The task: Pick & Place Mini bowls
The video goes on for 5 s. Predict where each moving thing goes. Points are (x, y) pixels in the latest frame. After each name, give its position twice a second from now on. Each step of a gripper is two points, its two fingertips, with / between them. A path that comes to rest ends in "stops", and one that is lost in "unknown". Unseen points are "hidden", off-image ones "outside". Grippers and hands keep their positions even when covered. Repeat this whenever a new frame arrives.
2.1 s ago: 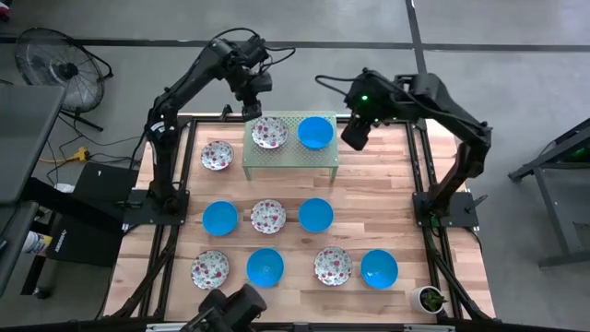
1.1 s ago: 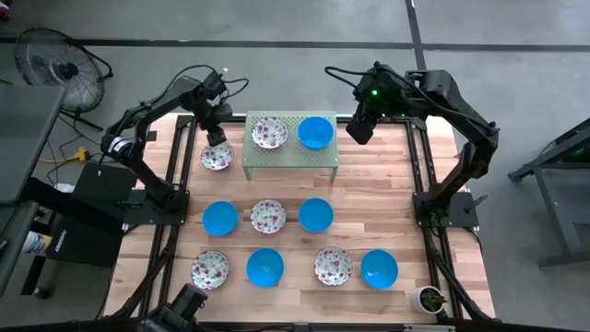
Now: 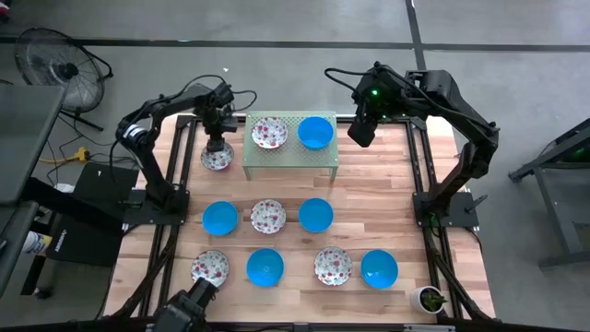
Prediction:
white floral mini bowl: (217, 155) (217, 155) (217, 158) (215, 148) (231, 127) (252, 124) (262, 122) (266, 120) (268, 121) (269, 124) (270, 127)
robot's left gripper: (222, 140)/(222, 147) (223, 145)/(223, 149) (219, 150)/(219, 150) (216, 140)/(216, 140) (231, 118)/(231, 118) (249, 118)/(249, 119) (256, 113)/(257, 113) (258, 116)/(258, 116) (260, 116)/(260, 116) stops

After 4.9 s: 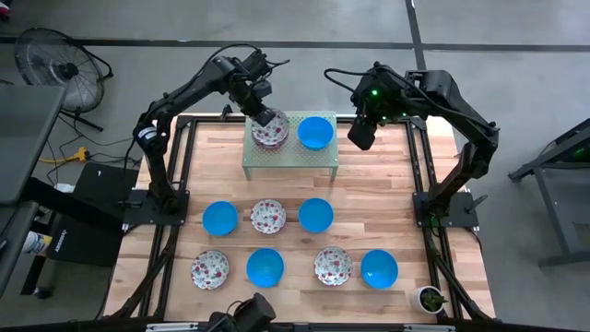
robot's left gripper: (263, 119)/(263, 120) (261, 120)/(261, 120) (260, 122)/(261, 122) (262, 120)/(264, 122) (262, 121)/(264, 123) (261, 120)/(266, 125) (261, 113)/(267, 120) (262, 102)/(267, 112) (268, 113)/(270, 126) (256, 136)/(258, 149) (234, 149)/(237, 162)

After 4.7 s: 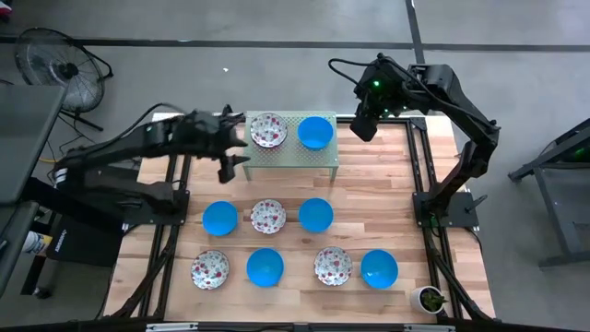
blue mini bowl: (379, 268) (379, 268) (379, 268) (379, 268) (379, 268) (379, 268) (379, 268) (379, 268) (381, 268) (387, 266) (384, 246)
robot's left gripper: (246, 145)/(249, 157) (233, 154)/(235, 166) (237, 161)/(240, 173) stops
robot's right gripper: (356, 115)/(363, 106) (355, 118)/(361, 109) (354, 121)/(359, 111) (358, 143)/(362, 133) (367, 175)/(370, 167) (381, 224)/(382, 216) (382, 253)/(382, 244) (384, 254)/(386, 246) (385, 254)/(385, 252) (389, 254)/(389, 254) (390, 233)/(390, 233)

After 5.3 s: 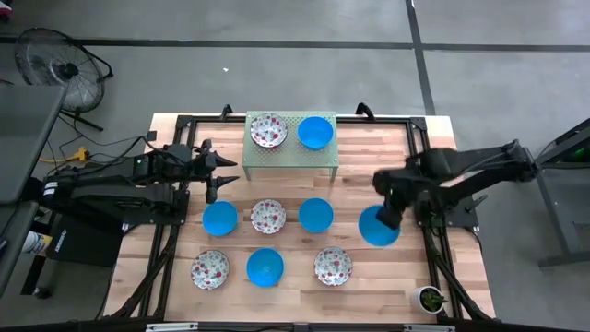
blue mini bowl: (379, 225) (348, 168) (321, 133) (317, 125) stops
robot's left gripper: (237, 164)/(239, 176) (233, 161)/(234, 174) (232, 161)/(234, 174) (233, 164)/(234, 177) (233, 165)/(233, 178) (233, 165)/(233, 178) (234, 161)/(235, 174) (233, 152)/(235, 165) (232, 149)/(235, 162) (231, 146)/(234, 158) (230, 144)/(234, 156)
robot's right gripper: (387, 212)/(387, 212) (359, 158)/(359, 158) (332, 119)/(332, 119) (330, 119)/(330, 119) (330, 121)/(330, 121) (326, 121)/(333, 118) (326, 111)/(329, 107) (319, 98)/(319, 98) (329, 106)/(329, 106) (329, 115)/(329, 115) (323, 122)/(323, 122)

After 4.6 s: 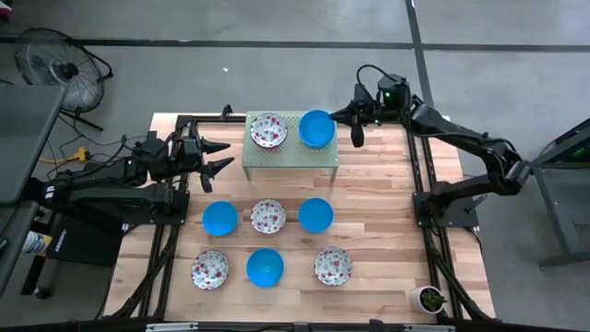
robot's left gripper: (231, 145)/(234, 157) (230, 144)/(234, 156) (230, 144)/(234, 156) (231, 145)/(234, 158) (231, 145)/(234, 158) (231, 145)/(234, 157) (231, 145)/(234, 158) (231, 146)/(234, 158) (234, 157)/(234, 171) (231, 171)/(229, 185) (216, 175)/(212, 190)
robot's right gripper: (328, 117)/(328, 117) (322, 124)/(322, 124) (323, 128)/(323, 128) (323, 126)/(323, 126) (325, 118)/(325, 118) (322, 119)/(322, 119) (321, 119)/(321, 119) (335, 117)/(335, 117) (344, 144)/(344, 144) (343, 170)/(343, 170) (337, 195)/(337, 195)

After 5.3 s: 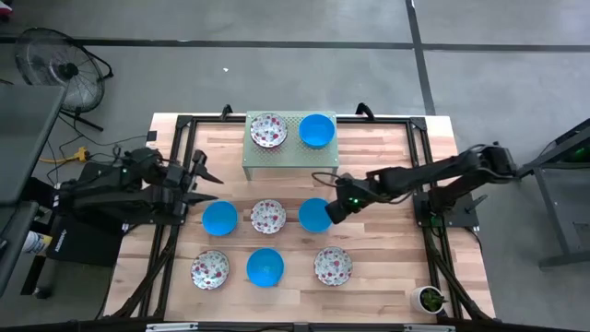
blue mini bowl: (315, 215) (317, 216) (320, 217) (325, 214) (339, 184) (351, 157) (349, 141) (340, 134) (331, 129) (322, 124) (319, 123)
robot's left gripper: (223, 184)/(218, 198) (226, 188)/(220, 202) (226, 188)/(220, 202) (226, 188)/(220, 202) (226, 188)/(221, 201) (227, 189)/(221, 202) (229, 180)/(225, 193) (230, 177)/(228, 191) (231, 175)/(230, 188) stops
robot's right gripper: (335, 211)/(335, 211) (329, 213)/(337, 211) (331, 211)/(334, 210) (334, 209)/(334, 209) (347, 177)/(347, 177) (360, 147)/(360, 147) (356, 130)/(356, 130) (342, 120)/(342, 120) (331, 115)/(331, 115) (329, 116)/(329, 116) (327, 116)/(329, 114)

